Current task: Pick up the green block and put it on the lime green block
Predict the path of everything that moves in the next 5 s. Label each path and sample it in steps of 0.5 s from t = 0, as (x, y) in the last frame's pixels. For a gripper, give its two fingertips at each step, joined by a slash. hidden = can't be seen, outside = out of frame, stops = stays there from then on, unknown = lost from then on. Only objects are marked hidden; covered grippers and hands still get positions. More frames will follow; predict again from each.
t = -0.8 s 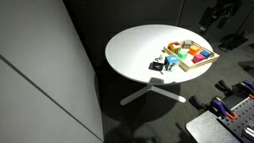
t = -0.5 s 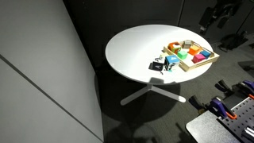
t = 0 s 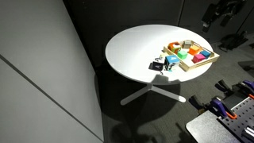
gripper: (222, 26)/(207, 31) (223, 21)/(208, 24) (219, 23)/(205, 25) (215, 29)/(204, 32) (214, 31)/(203, 34) (214, 31)/(203, 34) (213, 35)/(202, 37) (200, 39)/(190, 42) (189, 43)/(180, 46) (185, 47)/(176, 49) (184, 50)/(176, 53)

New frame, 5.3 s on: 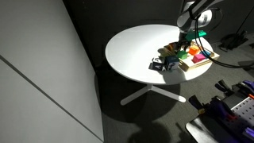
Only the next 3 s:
green block: (182, 55) (182, 54) (179, 50) (175, 46) (172, 48) (171, 50) (169, 53)
gripper: (183, 52)/(176, 54) (182, 52)/(176, 53) (180, 47)/(174, 48) (176, 42)/(170, 44) (171, 43)/(165, 44) (168, 45)/(163, 47) (170, 49)/(164, 51)

